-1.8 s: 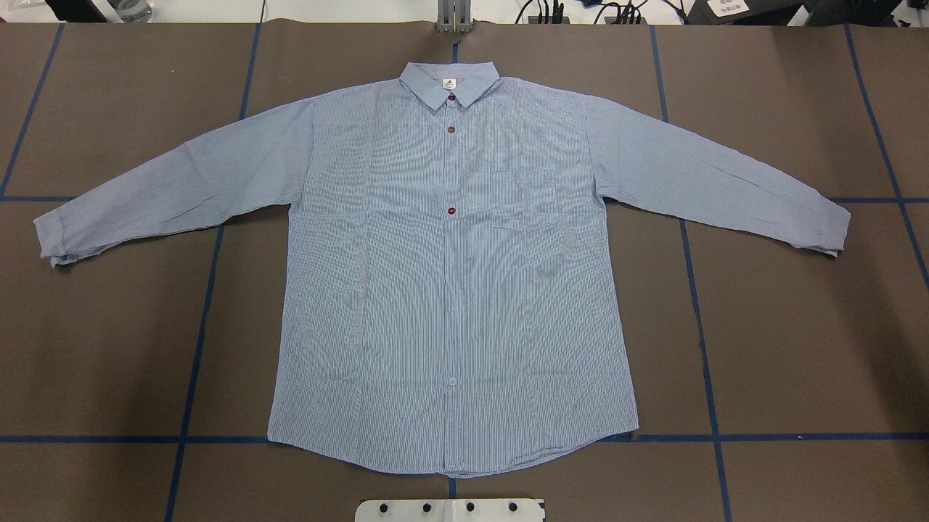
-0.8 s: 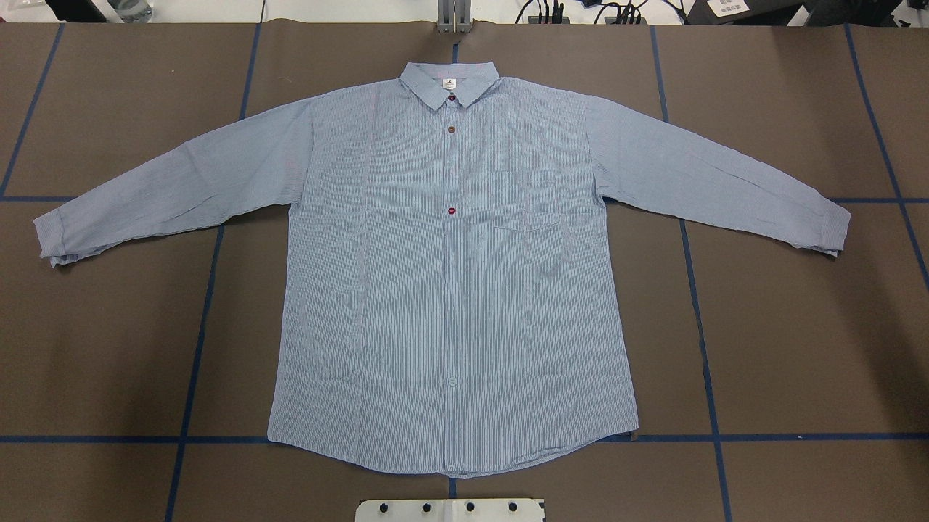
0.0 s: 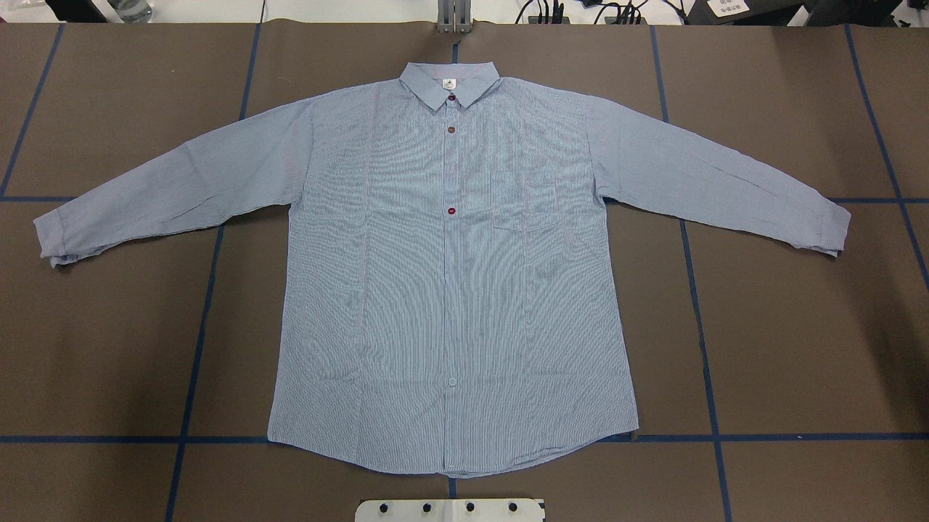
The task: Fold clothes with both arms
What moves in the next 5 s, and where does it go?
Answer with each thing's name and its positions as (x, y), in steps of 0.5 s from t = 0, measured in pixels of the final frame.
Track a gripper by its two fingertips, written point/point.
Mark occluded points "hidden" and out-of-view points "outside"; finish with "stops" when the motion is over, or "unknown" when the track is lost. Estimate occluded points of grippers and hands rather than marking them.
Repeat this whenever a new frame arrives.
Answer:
robot's right gripper: outside (872, 221)/(921, 226) (842, 231)/(890, 238) (823, 232)/(871, 245) (820, 234)/(867, 249) (813, 231)/(856, 248) (812, 233)/(854, 251) (817, 241)/(848, 254) (821, 243)/(832, 249) (814, 233)/(817, 235) (770, 196)/(773, 198)

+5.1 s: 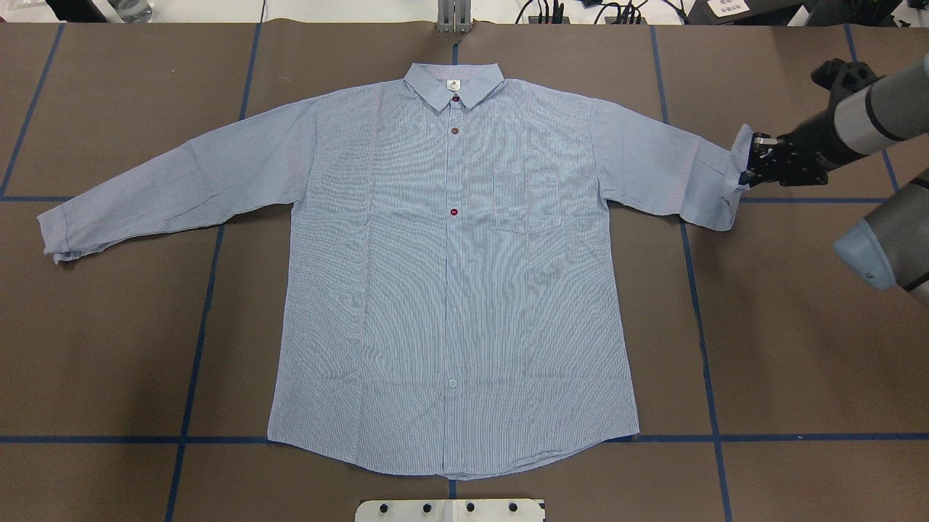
light blue striped shirt: (441, 260) (428, 262) (415, 267) stops
robot's left gripper: outside outside outside outside outside outside outside outside outside outside (2, 194)/(46, 195)
robot's right gripper: (738, 180)/(741, 181) (601, 144)/(604, 146) (472, 125)/(475, 127) (412, 138)/(415, 140) (393, 151)/(396, 153) (397, 149)/(400, 150) (403, 137)/(407, 138) (360, 118)/(395, 136) (383, 115)/(432, 142) (482, 124)/(528, 153) (540, 138)/(584, 167)

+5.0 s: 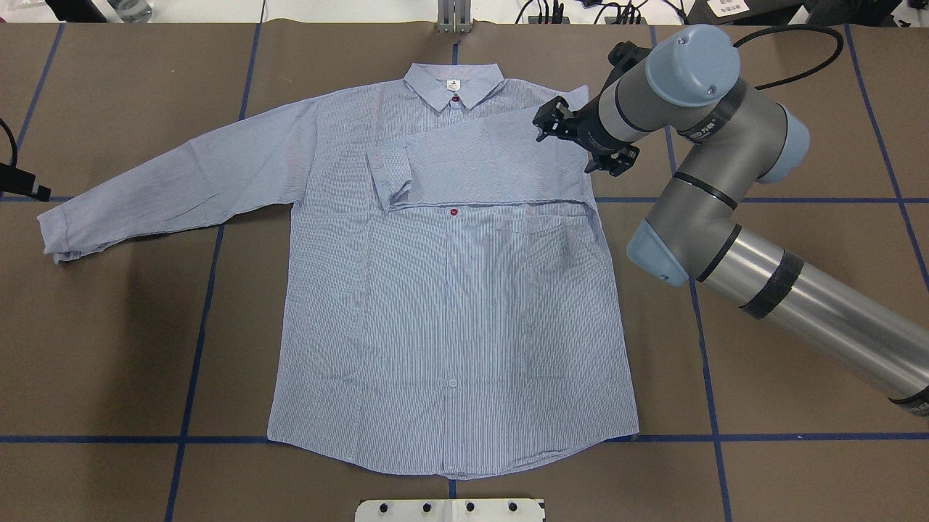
light blue striped shirt: (415, 267) (415, 267) (415, 267) (415, 267) (415, 267) (416, 267) (422, 268) (435, 271) (446, 275) stops
robot's left gripper: (2, 195)/(47, 196) (20, 234)/(61, 229) (21, 244)/(53, 239) (35, 252)/(60, 249) (41, 254)/(60, 252) (56, 251)/(56, 251) (77, 241)/(77, 240) (188, 151)/(188, 151) (365, 137)/(366, 137) (477, 160)/(477, 160) (497, 177)/(497, 176)
robot's right gripper: (540, 138)/(585, 167) (551, 142)/(595, 170) (550, 137)/(595, 166) (555, 138)/(599, 167) (558, 139)/(602, 168) (560, 139)/(604, 168) (587, 143)/(631, 173) (651, 155)/(696, 182) (696, 154)/(741, 182) (710, 152)/(755, 181) (713, 149)/(759, 177)

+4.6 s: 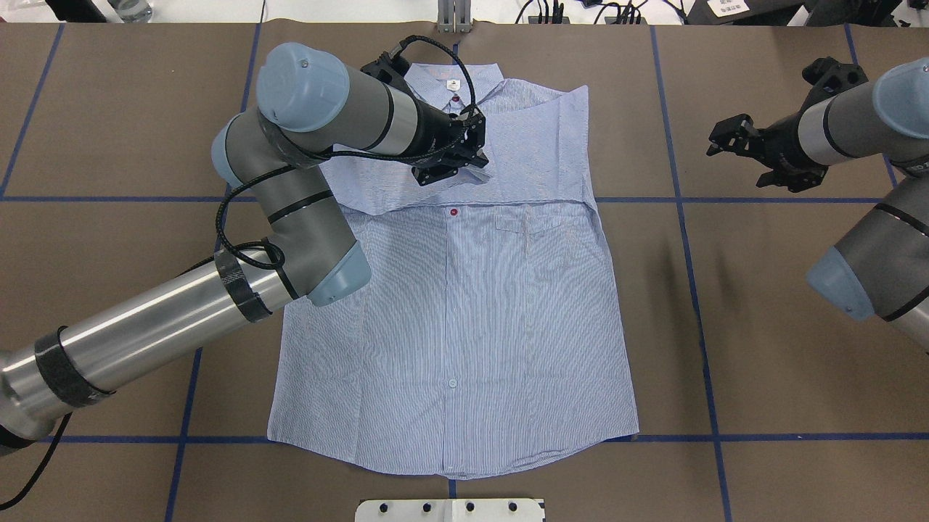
robot's left gripper: (483, 162)/(483, 162) (500, 177)/(500, 177) (522, 165)/(522, 165) (533, 181)/(534, 179) (555, 197)/(572, 182) (553, 196)/(576, 177) (483, 217)/(506, 201) (395, 212)/(417, 197) (350, 221)/(371, 206) (345, 222)/(367, 206) (337, 222)/(358, 206)
robot's right gripper: (711, 152)/(756, 180) (713, 148)/(759, 177) (716, 148)/(762, 177) (718, 149)/(764, 177) (723, 151)/(769, 180) (725, 155)/(771, 184) (692, 214)/(740, 240) (640, 304)/(690, 331) (625, 374)/(670, 409) (623, 398)/(663, 432) (614, 407)/(651, 439)

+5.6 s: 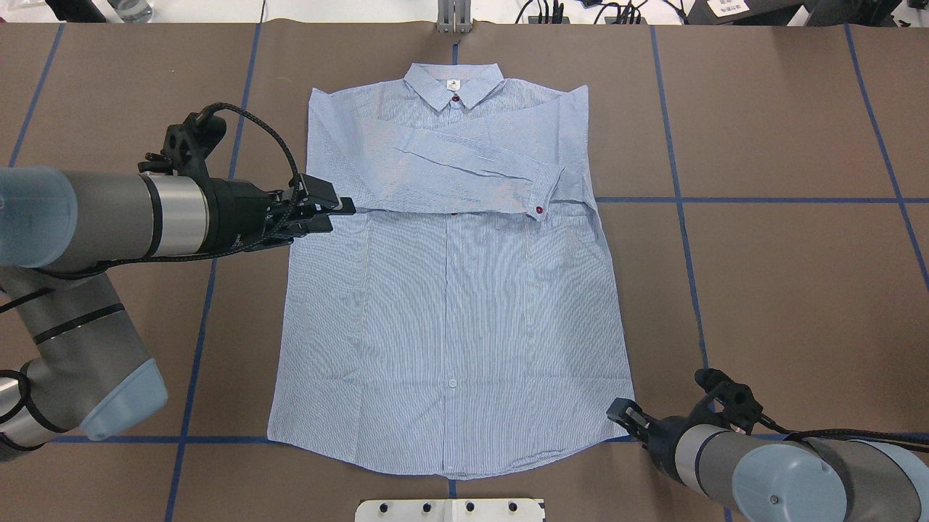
robot's left gripper: (332, 224)/(353, 208) (326, 224)/(347, 208) (292, 242)/(312, 226) (249, 337)/(273, 321) (261, 420)/(286, 402) (268, 452)/(293, 435) (264, 447)/(288, 430) (263, 444)/(286, 428) (274, 439)/(278, 436) (276, 435)/(276, 434) (263, 443)/(264, 443)
robot's right gripper: (612, 413)/(646, 441) (628, 424)/(630, 425) (628, 423)/(628, 424) (625, 425)/(626, 425) (627, 424)/(628, 425) (627, 423)/(628, 424) (628, 423)/(628, 423) (634, 422)/(634, 423) (635, 422)/(635, 422) (634, 421)/(635, 422) (650, 435)/(650, 436)

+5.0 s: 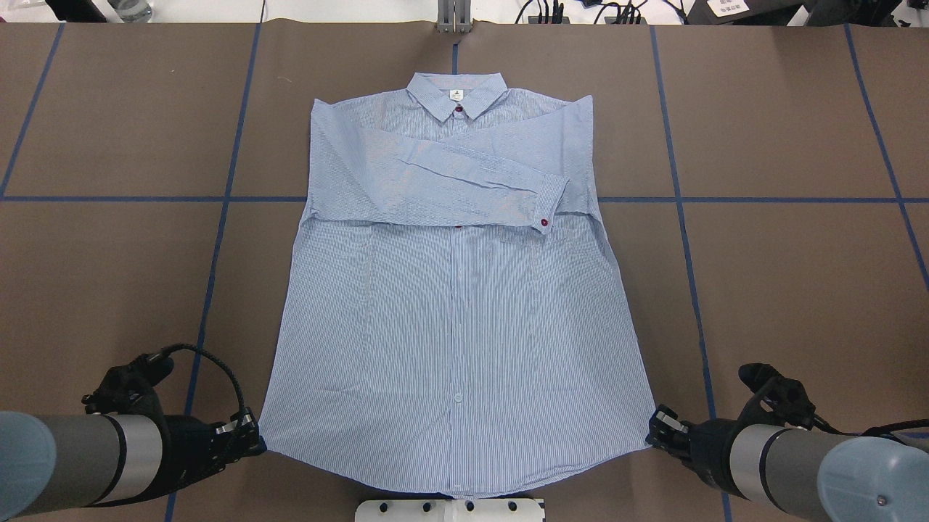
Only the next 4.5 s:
light blue striped shirt: (456, 293) (456, 294) (455, 270) (454, 243) (453, 217) (457, 204) (456, 196) (457, 188) (456, 183) (455, 180)
robot's left gripper: (263, 443)/(263, 443) (267, 442)/(268, 442) (271, 362)/(271, 362) (251, 302)/(251, 302) (266, 256)/(266, 256) (282, 202)/(282, 202) (277, 163)/(277, 163) (284, 130)/(284, 129) (291, 109)/(291, 109) (293, 107)/(293, 107)
robot's right gripper: (650, 435)/(651, 436) (660, 408)/(660, 408) (668, 341)/(669, 342) (634, 273)/(635, 274) (647, 230)/(648, 231) (641, 195)/(642, 196) (635, 161)/(636, 162) (628, 136)/(629, 136) (620, 118)/(621, 119) (615, 119)/(615, 119)

